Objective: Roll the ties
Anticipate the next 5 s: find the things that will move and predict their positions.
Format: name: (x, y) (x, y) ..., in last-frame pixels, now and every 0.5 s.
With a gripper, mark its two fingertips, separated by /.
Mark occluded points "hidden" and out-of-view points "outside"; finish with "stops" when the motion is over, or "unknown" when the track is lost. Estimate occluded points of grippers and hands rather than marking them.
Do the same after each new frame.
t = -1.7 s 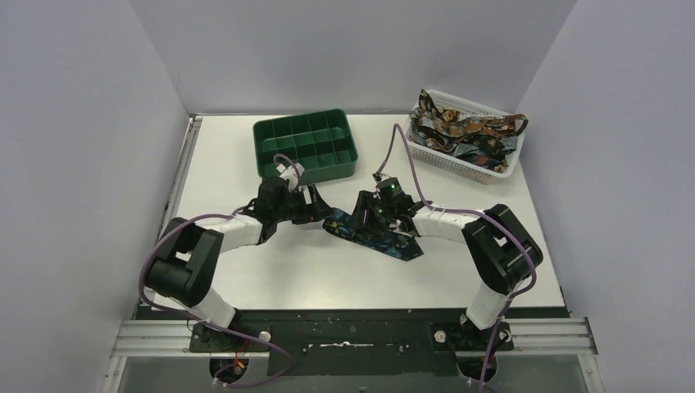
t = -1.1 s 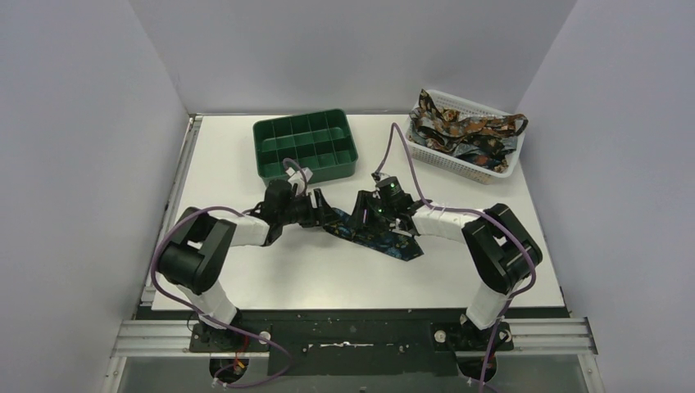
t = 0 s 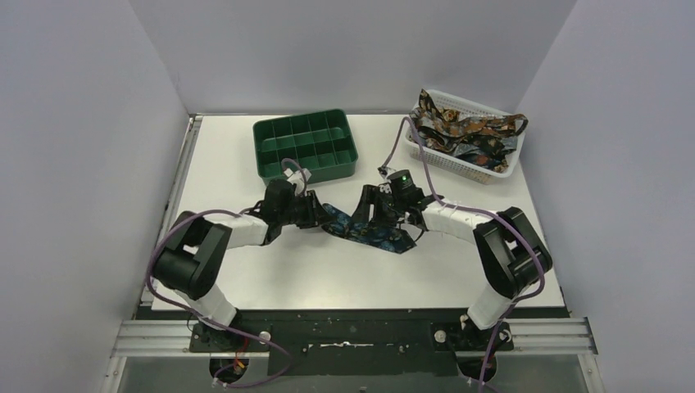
dark blue patterned tie: (368, 230) (356, 231) (349, 231) (349, 231) (349, 231) (349, 231) (349, 231) (347, 230) stops
robot's left gripper: (329, 219)/(333, 218) (306, 234)/(315, 231) (293, 233)/(311, 227) (291, 231)/(308, 225) (301, 231)/(316, 226) (303, 232)/(315, 226) (308, 232)/(317, 226) (308, 231)/(315, 228) (304, 223)/(314, 221) (302, 219)/(313, 218) (302, 215)/(315, 215)
robot's right gripper: (350, 221)/(366, 223) (329, 230)/(345, 230) (326, 229)/(335, 229) (328, 230)/(336, 230) (328, 230)/(336, 230) (328, 229)/(336, 229) (328, 229)/(336, 229) (326, 229)/(336, 229) (354, 211)/(368, 212) (365, 222)/(380, 221) (361, 225)/(376, 225)

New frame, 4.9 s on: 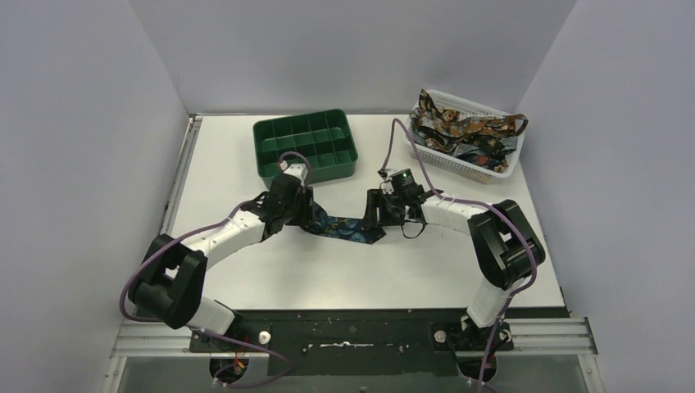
robot's left gripper: (302, 215)/(314, 215) (305, 214)/(318, 217) (315, 217)/(327, 222) (330, 217)/(344, 224) (335, 213)/(356, 224) (293, 202)/(318, 203) (298, 213)/(318, 209) (311, 212)/(328, 208) (315, 217)/(329, 214) stops
robot's right gripper: (362, 225)/(377, 225) (359, 225)/(373, 226) (359, 226)/(372, 228) (360, 227)/(375, 230) (368, 221)/(385, 226) (346, 221)/(366, 226) (336, 219)/(351, 225) (333, 218)/(345, 224) (332, 221)/(344, 227) (330, 220)/(337, 225) (330, 222)/(343, 231)

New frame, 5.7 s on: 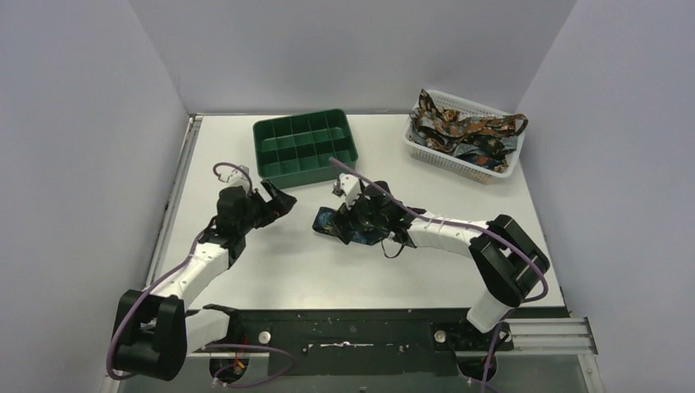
robot's left gripper: (277, 208)/(295, 199) (264, 217)/(284, 207) (265, 217)/(285, 208) (265, 222)/(285, 211) (267, 222)/(287, 211) (268, 222)/(287, 212) (269, 223)/(288, 213) (272, 223)/(291, 213) (277, 222)/(296, 213) (285, 221)/(302, 213) (286, 221)/(304, 213)
robot's right gripper: (330, 230)/(347, 207) (324, 237)/(334, 210) (323, 233)/(330, 213) (318, 238)/(321, 226) (313, 238)/(319, 211) (314, 234)/(317, 218) (310, 244)/(312, 224) (312, 232)/(321, 205) (332, 223)/(355, 210) (332, 211)/(355, 212) (325, 225)/(343, 226)

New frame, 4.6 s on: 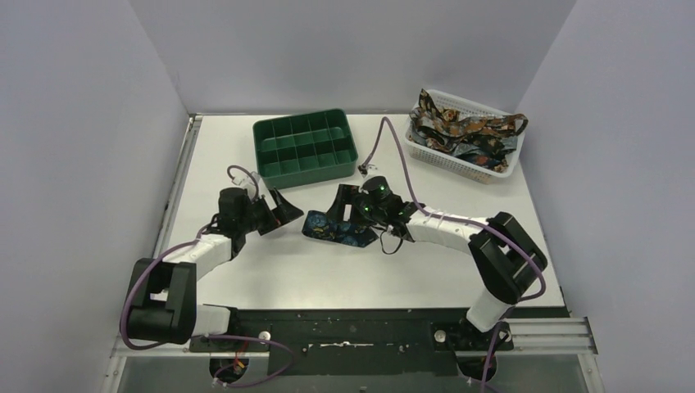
robot's left gripper: (285, 220)/(303, 212) (288, 222)/(305, 214) (302, 224)/(320, 219) (309, 228)/(324, 223) (316, 228)/(328, 223) (318, 230)/(330, 225) (321, 230)/(330, 227) (316, 224)/(325, 222) (315, 218)/(326, 216) (311, 214)/(324, 213) (313, 211)/(326, 213)
robot's right gripper: (327, 215)/(348, 217) (325, 225)/(342, 226) (331, 226)/(345, 227) (336, 229)/(349, 230) (338, 229)/(351, 229) (338, 229)/(351, 230) (338, 229)/(351, 230) (343, 217)/(362, 219) (362, 219)/(377, 222) (355, 224)/(361, 224) (350, 229)/(355, 229)

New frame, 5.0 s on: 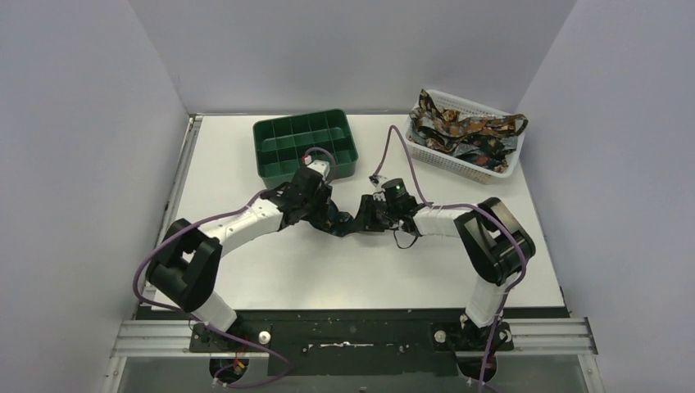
dark blue patterned tie: (333, 218) (339, 222) (350, 223) (359, 224) (362, 225) (362, 225) (363, 225) (365, 226) stops
robot's left gripper: (313, 211)/(326, 214) (318, 210)/(332, 216) (330, 214)/(348, 224) (344, 213)/(358, 222) (351, 217)/(363, 227) (362, 225)/(376, 243) (367, 212)/(389, 231) (322, 209)/(347, 212) (329, 212)/(348, 208) (337, 221)/(355, 219) (347, 224)/(363, 223)
robot's right gripper: (350, 229)/(355, 229) (357, 227)/(370, 229) (383, 217)/(400, 224) (382, 220)/(398, 227) (391, 224)/(406, 231) (405, 218)/(420, 228) (403, 218)/(422, 228) (373, 213)/(392, 217) (361, 221)/(380, 223) (362, 225)/(378, 225) (368, 227)/(380, 227)

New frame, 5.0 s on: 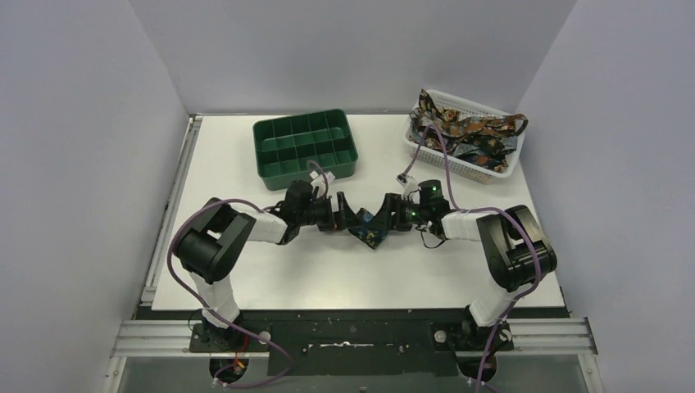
robot's left gripper: (348, 225)/(364, 224) (356, 228)/(369, 228) (358, 227)/(370, 226) (360, 226)/(372, 226) (362, 227)/(371, 228) (362, 226)/(371, 228) (361, 229)/(369, 232) (362, 228)/(369, 232) (360, 230)/(367, 234) (358, 233)/(365, 237) (354, 232)/(362, 237)
robot's right gripper: (368, 227)/(380, 227) (371, 227)/(382, 227) (373, 227)/(383, 227) (373, 227)/(382, 228) (372, 228)/(382, 228) (378, 224)/(390, 225) (378, 227)/(391, 219) (371, 231)/(379, 216) (366, 240)/(370, 227) (365, 242)/(366, 236) (361, 242)/(362, 238)

